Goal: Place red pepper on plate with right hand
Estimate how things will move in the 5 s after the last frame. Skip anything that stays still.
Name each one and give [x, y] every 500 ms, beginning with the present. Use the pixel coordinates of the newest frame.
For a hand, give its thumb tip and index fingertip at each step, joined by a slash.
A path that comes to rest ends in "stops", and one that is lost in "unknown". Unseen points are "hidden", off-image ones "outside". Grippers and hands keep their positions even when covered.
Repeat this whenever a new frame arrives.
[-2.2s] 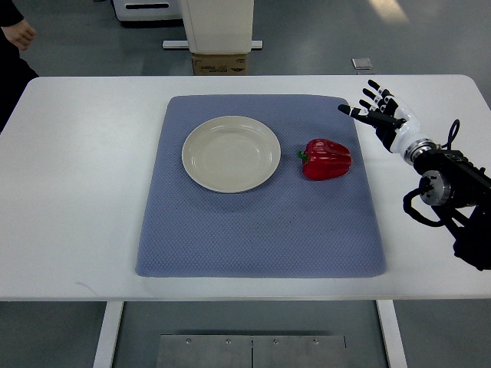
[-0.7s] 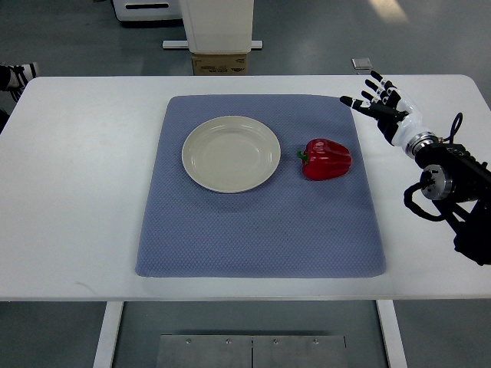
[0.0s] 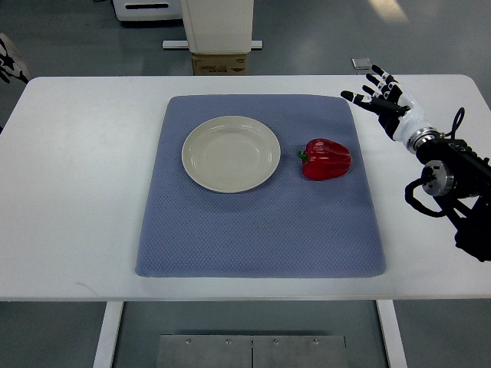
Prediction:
right robot hand: [341, 94]/[362, 87] [343, 90]/[365, 80] [337, 96]/[357, 85] [330, 112]/[351, 97] [320, 137]/[337, 105] [313, 159]/[317, 111] [317, 172]/[307, 116] [325, 175]/[309, 115] [332, 173]/[313, 113] [331, 176]/[311, 118] [329, 176]/[308, 125]

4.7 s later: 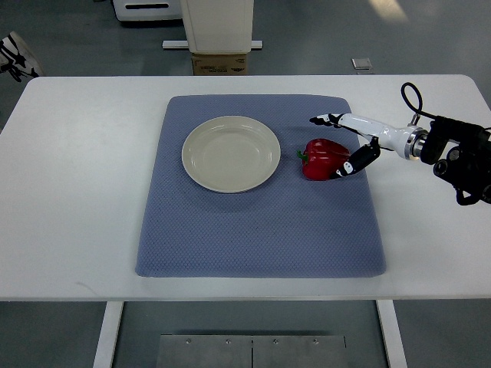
red bell pepper: [326, 159] [326, 159] [324, 158] [314, 138] [305, 118] [261, 123] [220, 141] [213, 151] [225, 152] [233, 152] [233, 149]
right robot hand: [330, 177]/[310, 120] [328, 176]/[307, 128] [327, 173]/[308, 136] [316, 153]/[299, 116] [305, 133]/[290, 95] [262, 138]/[244, 100] [221, 156]/[201, 117] [213, 166]/[195, 125] [224, 166]/[208, 122] [235, 158]/[225, 110] [244, 136]/[248, 78]

